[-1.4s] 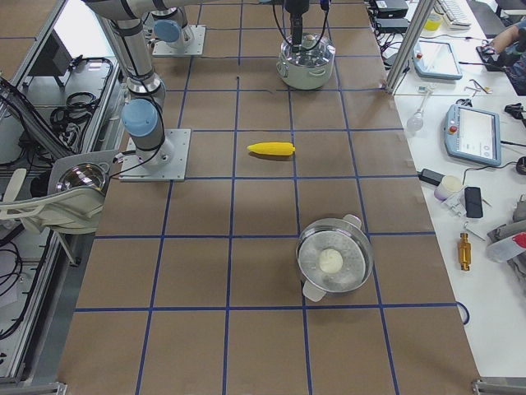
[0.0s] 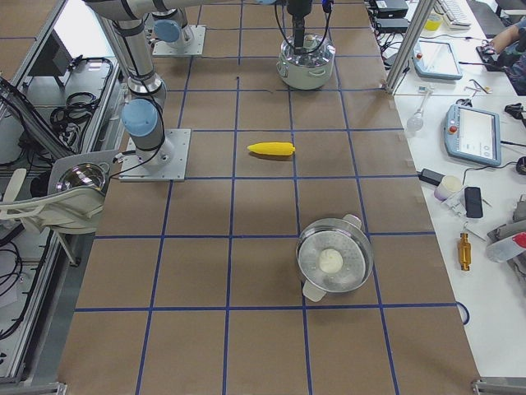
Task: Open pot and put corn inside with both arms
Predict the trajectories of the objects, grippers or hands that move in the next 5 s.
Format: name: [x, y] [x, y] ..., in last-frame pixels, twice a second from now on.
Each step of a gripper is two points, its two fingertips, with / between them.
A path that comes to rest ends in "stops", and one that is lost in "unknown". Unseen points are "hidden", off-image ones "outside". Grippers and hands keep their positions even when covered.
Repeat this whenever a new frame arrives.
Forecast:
yellow corn cob: [272, 149] [272, 149] [272, 149] [272, 149] [272, 149] [272, 149] [272, 149] [272, 150] [287, 128] [302, 106] [315, 85]
left gripper: [298, 53]/[298, 47] [301, 63]/[301, 57] [303, 74]/[303, 68] [299, 97]/[299, 90] [289, 133]/[289, 126] [283, 152]/[283, 145] [280, 154]/[280, 147] [277, 156]/[277, 150] [292, 134]/[292, 128] [307, 111]/[307, 105] [320, 90]/[320, 84]

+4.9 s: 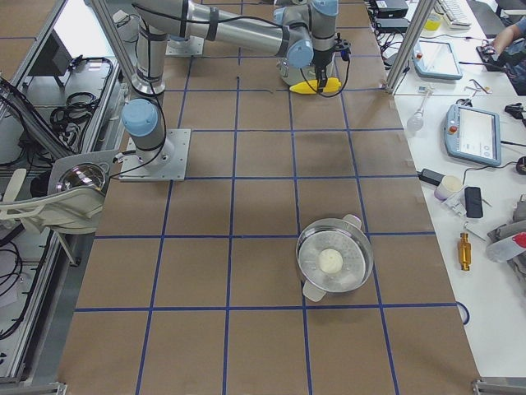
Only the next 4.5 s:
yellow corn cob: [316, 86] [313, 74] [310, 63] [307, 51] [308, 59] stops
left gripper: [321, 91]/[321, 86] [318, 79]/[318, 73] [315, 66]/[315, 61] [313, 54]/[313, 49] [317, 47]/[316, 42] [312, 46]/[312, 40] [305, 48]/[305, 42] [299, 51]/[299, 45] [293, 54]/[293, 49] [293, 54]/[293, 49]

